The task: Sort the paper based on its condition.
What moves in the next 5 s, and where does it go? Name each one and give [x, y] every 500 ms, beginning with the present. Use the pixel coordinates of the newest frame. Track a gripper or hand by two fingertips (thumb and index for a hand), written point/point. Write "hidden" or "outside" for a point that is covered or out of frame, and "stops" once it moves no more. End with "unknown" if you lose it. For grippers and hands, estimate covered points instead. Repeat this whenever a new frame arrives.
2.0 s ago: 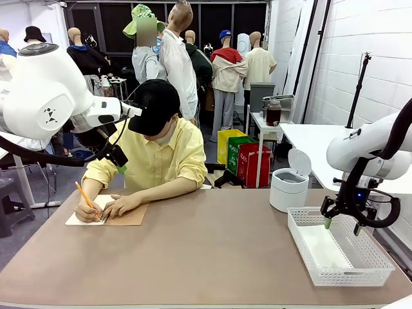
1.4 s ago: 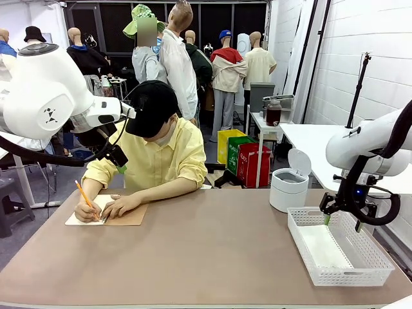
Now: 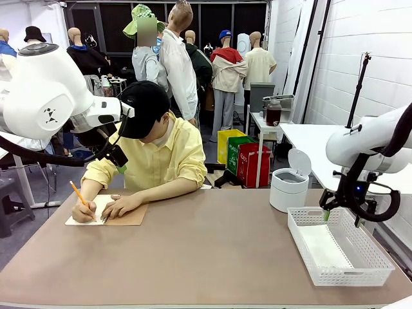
orange pencil: [84, 201] [82, 201] [82, 201] [81, 200] [79, 200] [78, 200] stops
hand on the left: [93, 212]/[92, 217] [91, 212]/[91, 217] [90, 211]/[91, 216] [89, 211]/[90, 216] [88, 211]/[88, 216] [87, 211]/[86, 216] [87, 211]/[87, 216] [85, 211]/[85, 216] stops
robot's right gripper: [357, 230]/[327, 223] [346, 195]/[318, 196] [315, 178]/[293, 185] [307, 178]/[287, 185] [296, 169]/[277, 177] [282, 159]/[266, 172] [271, 148]/[256, 162] stops

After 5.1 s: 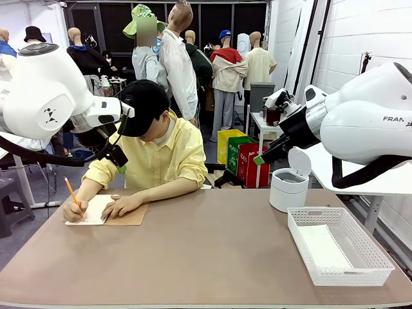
orange pencil: [75, 200] [73, 199] [70, 200] [68, 200] [68, 200] [69, 200] [68, 200] [68, 200] [67, 200] [66, 200] [63, 200]
hand on the left: [83, 210]/[82, 215] [82, 209]/[80, 215] [79, 211]/[78, 216] [77, 211]/[77, 216] [77, 211]/[77, 216] [78, 211]/[77, 216] [77, 211]/[76, 216] [76, 211]/[75, 216] [75, 211]/[74, 216] [74, 210]/[72, 215] [72, 210]/[71, 215]

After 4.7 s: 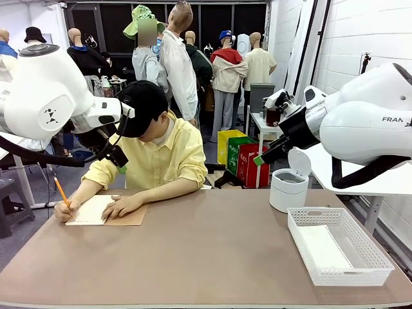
orange pencil: [65, 200] [62, 200] [63, 200] [63, 200] [63, 199] [63, 199] [79, 200] [111, 199] [150, 207] [164, 211] [164, 211]
white notebook page: [92, 210] [92, 210] [92, 210] [92, 210] [92, 210] [92, 210] [92, 210] [92, 210] [92, 210] [94, 208] [100, 203]
hand on the left: [73, 210]/[71, 215] [71, 210]/[71, 215] [72, 210]/[71, 215] [71, 210]/[70, 215] [71, 210]/[70, 215] [70, 210]/[68, 215] [75, 204]/[67, 209] [101, 198]/[95, 205] [97, 209]/[91, 217] [81, 209]/[87, 215] [94, 203]/[98, 209]
hand on the right: [111, 196]/[101, 216] [111, 196]/[101, 216] [111, 196]/[101, 216] [111, 196]/[101, 216] [111, 196]/[101, 216] [111, 196]/[101, 216] [112, 193]/[102, 215] [119, 194]/[120, 202] [151, 199]/[153, 204] [158, 205]/[164, 207] [145, 205]/[146, 211]

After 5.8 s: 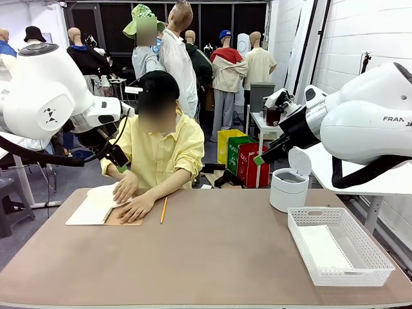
white notebook page: [109, 196] [126, 181] [130, 176] [138, 170] [145, 169] [147, 177] [150, 179] [147, 177] [146, 171] stops
hand on the left: [115, 192]/[116, 200] [136, 173]/[137, 181] [136, 164]/[139, 171] [137, 158]/[141, 161] [139, 162]/[140, 163] [144, 172]/[150, 174] [149, 174]/[159, 175] [149, 174]/[157, 177] [144, 169]/[150, 176] [145, 167]/[146, 177] [149, 162]/[152, 176]
hand on the right: [124, 205]/[117, 218] [124, 205]/[117, 218] [125, 205]/[117, 218] [126, 197]/[120, 208] [138, 182]/[134, 187] [158, 181]/[152, 184] [163, 179]/[155, 185] [157, 175]/[147, 181] [148, 166]/[140, 170] [149, 163]/[140, 167] [150, 162]/[144, 168]

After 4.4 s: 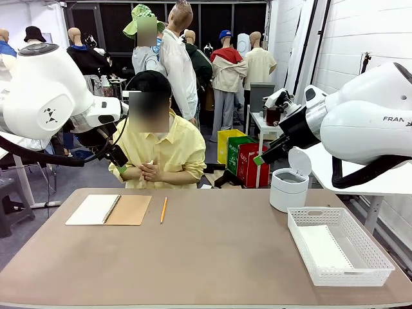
white notebook page: [147, 171] [148, 170] [145, 171] [140, 173] [137, 177] [135, 171] [139, 169] [142, 170] [153, 176] [163, 192] [171, 215]
hand on the left: [145, 167]/[145, 178] [148, 163]/[151, 176] [142, 164]/[151, 171] [137, 168]/[146, 174] [135, 172]/[139, 181] [131, 162]/[138, 176] [133, 164]/[138, 176] [132, 167]/[138, 177] [131, 173]/[135, 179] [131, 176]/[133, 181] [131, 177]/[134, 182]
hand on the right: [149, 164]/[140, 167] [150, 162]/[143, 168] [148, 165]/[140, 168] [142, 168]/[136, 173] [139, 174]/[133, 182] [138, 165]/[129, 173] [140, 164]/[129, 169] [141, 164]/[132, 168] [148, 170]/[144, 174] [157, 184]/[160, 188] [164, 201]/[176, 205]

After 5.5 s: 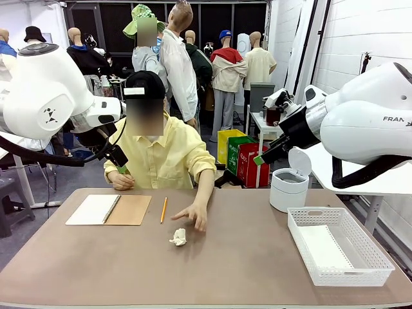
hand on the left: [131, 178]/[134, 183] [138, 165]/[143, 169] [149, 181]/[156, 184] outside outside outside outside outside outside outside outside
hand on the right: [172, 218]/[191, 221] [182, 160]/[178, 170] outside outside outside outside outside outside outside outside outside
robot's right gripper: [271, 148]/[256, 161] [271, 148]/[256, 161] [259, 151]/[246, 165] [237, 159]/[226, 175] [234, 160]/[224, 176] [229, 162]/[219, 179] [204, 183]/[198, 200] [191, 194]/[190, 212] [191, 194]/[189, 211] [189, 206]/[188, 223] [184, 214]/[184, 231]

